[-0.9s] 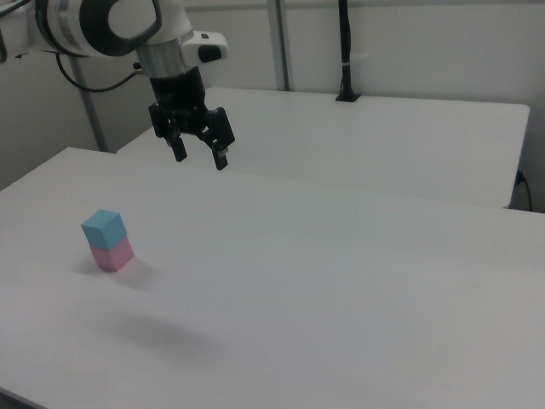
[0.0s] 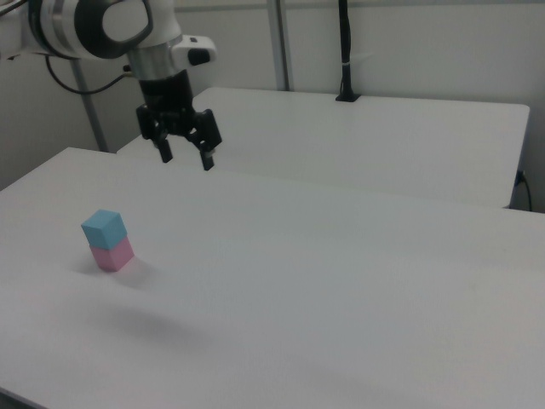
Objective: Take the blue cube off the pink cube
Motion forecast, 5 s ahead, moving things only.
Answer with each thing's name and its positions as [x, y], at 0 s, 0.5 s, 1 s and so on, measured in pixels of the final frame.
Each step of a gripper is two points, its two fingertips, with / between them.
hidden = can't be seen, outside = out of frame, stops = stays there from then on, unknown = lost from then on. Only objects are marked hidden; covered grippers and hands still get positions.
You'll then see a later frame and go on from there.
blue cube: [105, 229] [105, 229] [105, 229] [104, 229] [101, 228] [104, 228] [127, 261] [153, 286] [171, 292] stops
black robot gripper: [167, 161]/[209, 169] [140, 179]/[177, 188] [114, 196]/[146, 207] [92, 211]/[119, 222] [89, 216]/[109, 226] [91, 217]/[112, 226] [113, 249]/[136, 257] [138, 273]/[162, 280] [154, 275]/[181, 282] [149, 235]/[177, 245] [146, 196]/[177, 208]

